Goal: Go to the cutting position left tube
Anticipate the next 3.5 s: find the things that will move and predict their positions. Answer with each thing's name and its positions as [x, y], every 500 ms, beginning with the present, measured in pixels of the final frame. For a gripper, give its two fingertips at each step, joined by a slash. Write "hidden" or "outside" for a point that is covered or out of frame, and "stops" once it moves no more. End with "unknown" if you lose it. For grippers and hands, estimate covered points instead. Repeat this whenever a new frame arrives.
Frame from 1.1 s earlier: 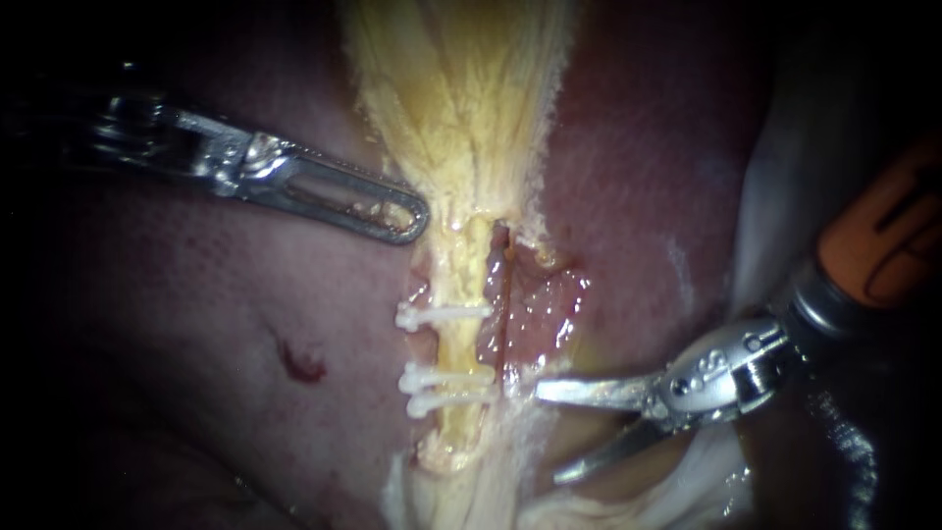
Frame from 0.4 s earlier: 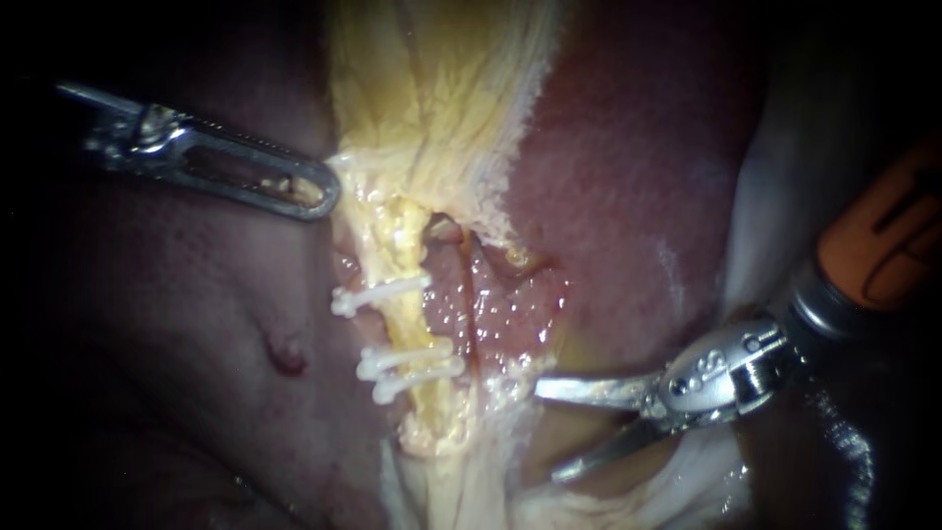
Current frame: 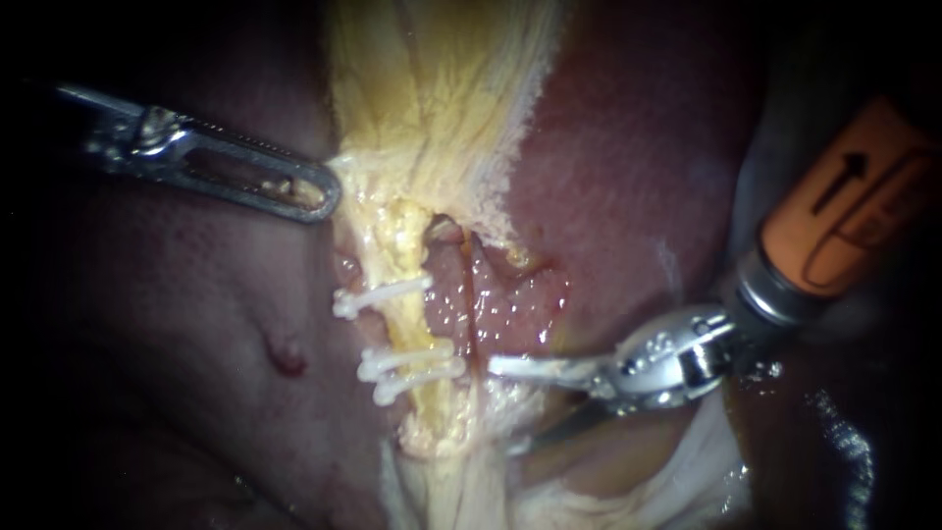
yellow duct with three white clips: [408, 325] [409, 328] [409, 328] [409, 330] [408, 331] [403, 335] [396, 339] [390, 343]
left gripper: [337, 196]/[334, 188] [340, 202]/[337, 194] [340, 203]/[337, 196] [347, 205]/[344, 197] [355, 206]/[352, 198] stops
right gripper: [489, 365]/[509, 452] [452, 314]/[456, 390] [434, 296]/[443, 364] [402, 308]/[402, 374] [370, 320]/[361, 385] [341, 331]/[338, 399] [312, 342]/[318, 413] [284, 353]/[299, 427]

